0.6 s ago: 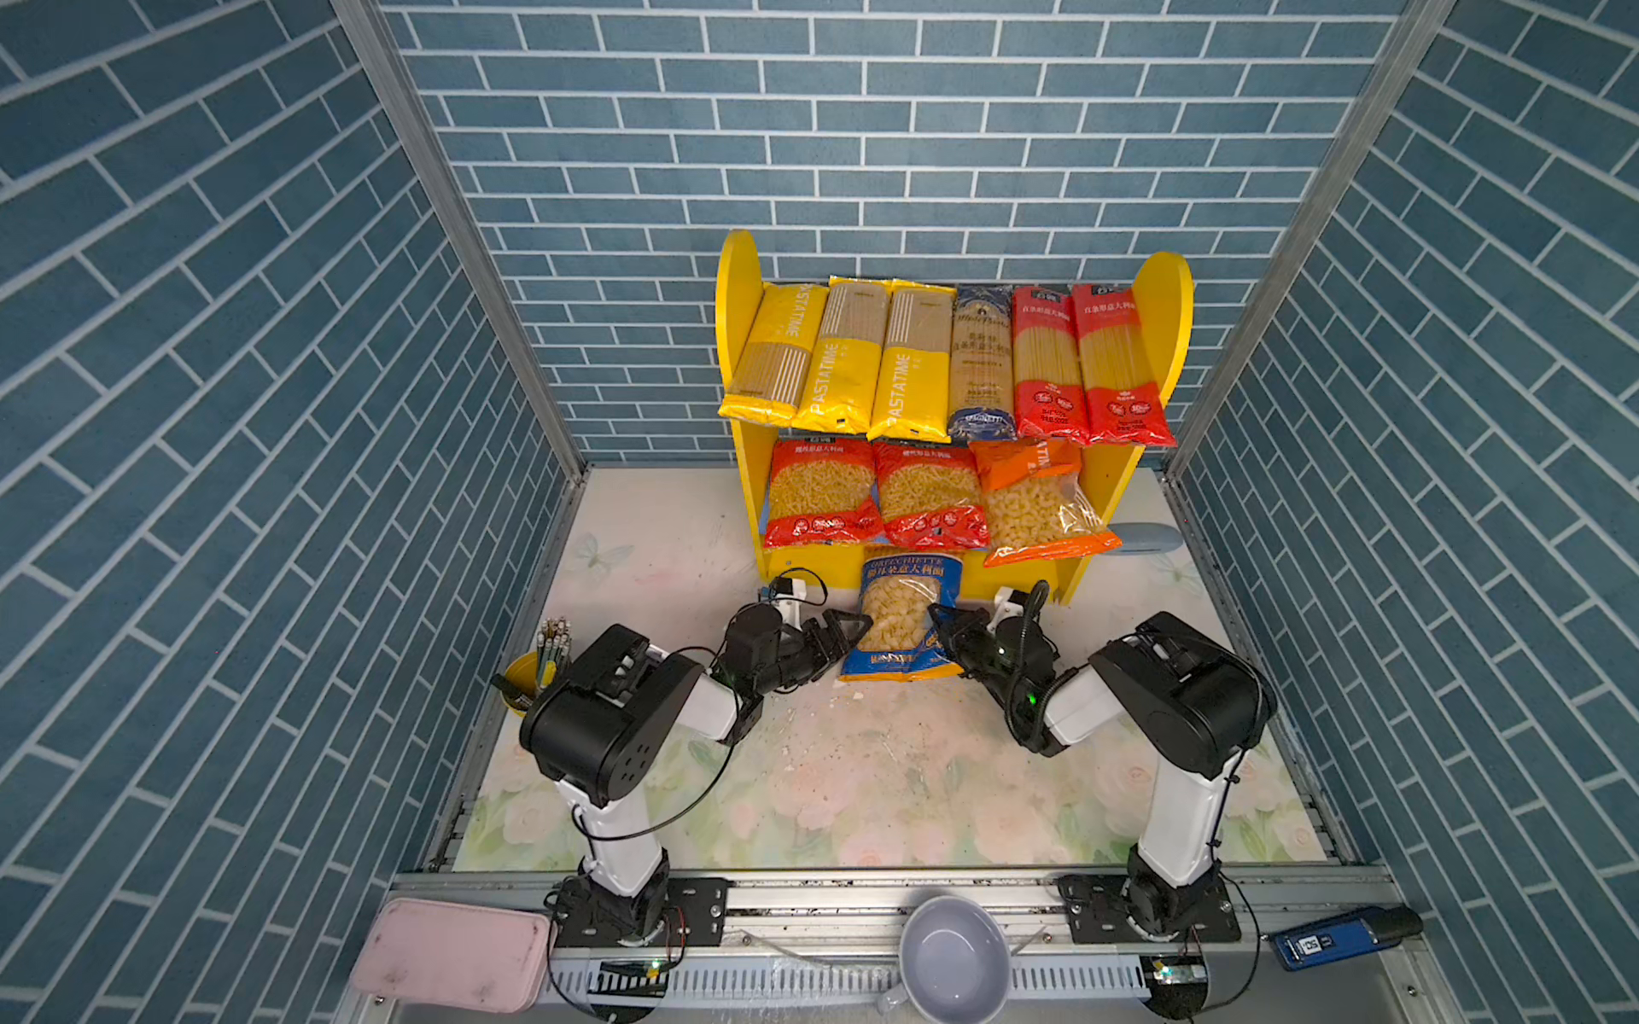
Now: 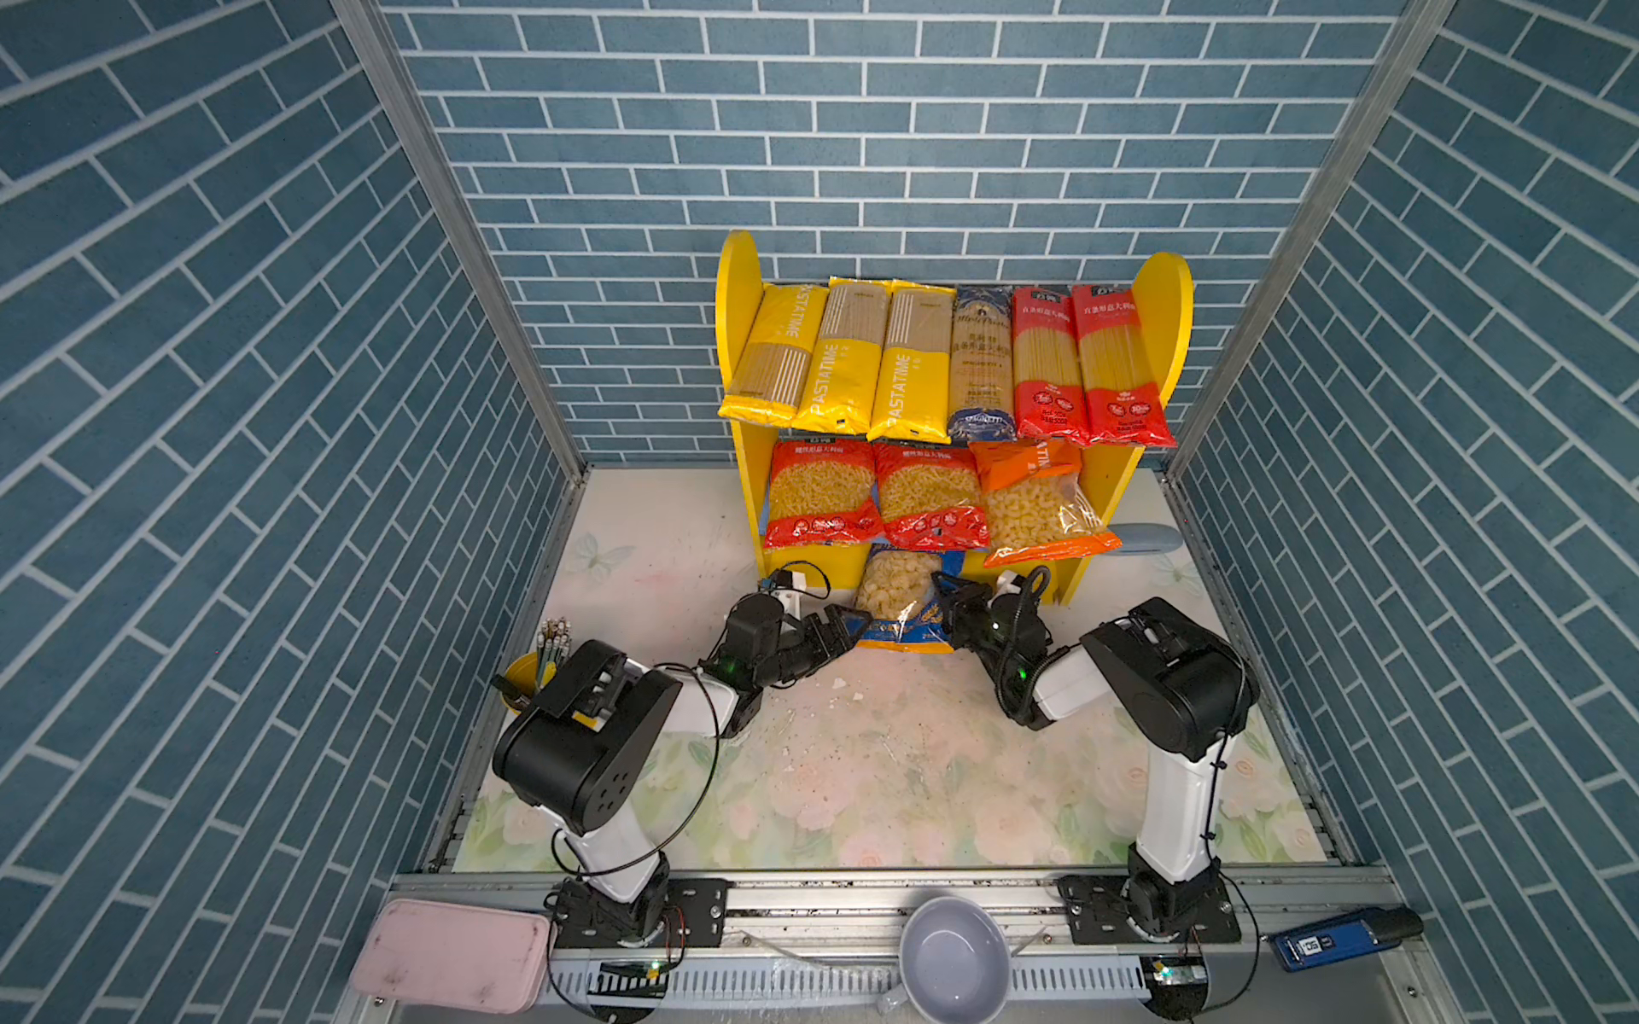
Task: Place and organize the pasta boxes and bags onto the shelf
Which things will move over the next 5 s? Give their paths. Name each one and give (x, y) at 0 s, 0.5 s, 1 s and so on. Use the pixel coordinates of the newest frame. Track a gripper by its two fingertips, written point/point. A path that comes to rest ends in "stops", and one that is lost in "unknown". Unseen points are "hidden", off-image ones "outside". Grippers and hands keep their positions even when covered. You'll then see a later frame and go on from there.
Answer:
blue pasta bag: (904, 591) (907, 591) (910, 591) (912, 587) (912, 579) (912, 571) (903, 553) stops
robot's left gripper: (842, 637)/(871, 618) (833, 641)/(865, 623) (848, 653)/(879, 635) (873, 651)/(901, 637) (888, 645)/(918, 632) (830, 652)/(862, 637) (827, 656)/(858, 641) (825, 658)/(856, 643) (824, 655)/(855, 641) (816, 649)/(848, 635) (772, 635)/(818, 630)
robot's right gripper: (936, 574)/(936, 584) (959, 626)/(960, 646) (927, 638)/(944, 669) (911, 640)/(933, 669) (917, 628)/(925, 641) (946, 599)/(948, 603) (927, 579)/(927, 583) (920, 578)/(920, 582) (917, 580)/(916, 583) (916, 585)/(915, 599) (939, 625)/(943, 641)

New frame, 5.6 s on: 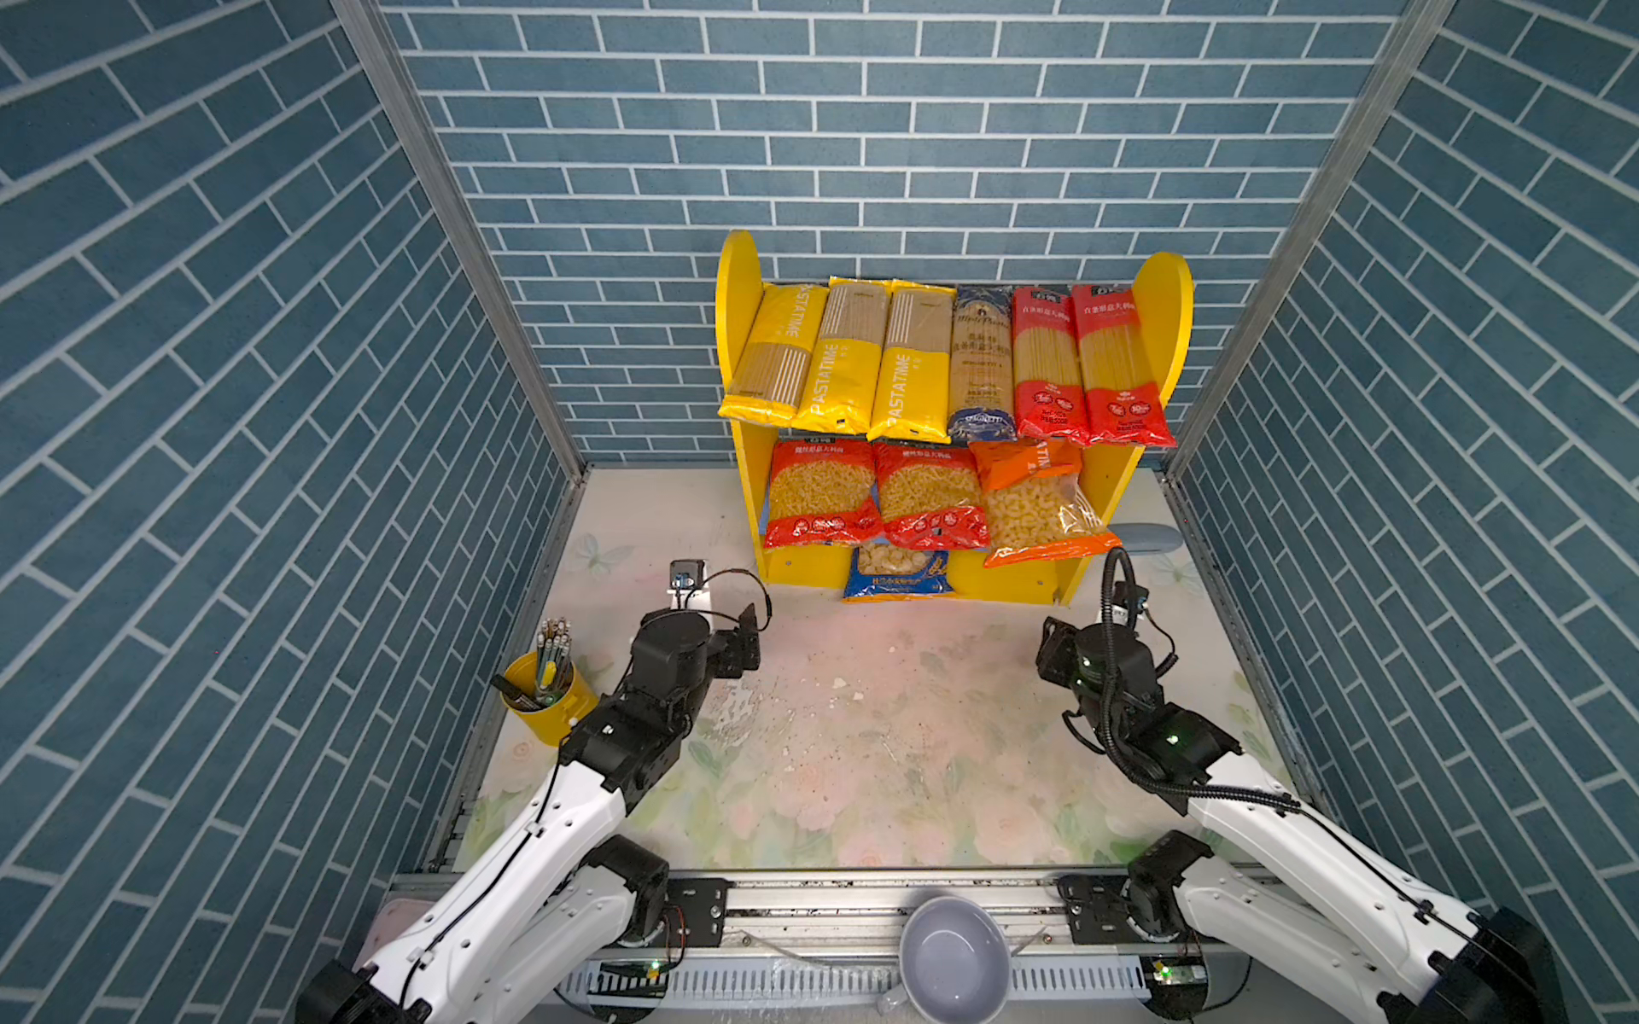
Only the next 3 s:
robot's left gripper: (687, 606)/(752, 608) (639, 592)/(707, 589) (621, 615)/(686, 610) stops
robot's right gripper: (1047, 622)/(1078, 633) (1134, 585)/(1176, 598) (1135, 609)/(1175, 621) (1113, 609)/(1177, 624) stops

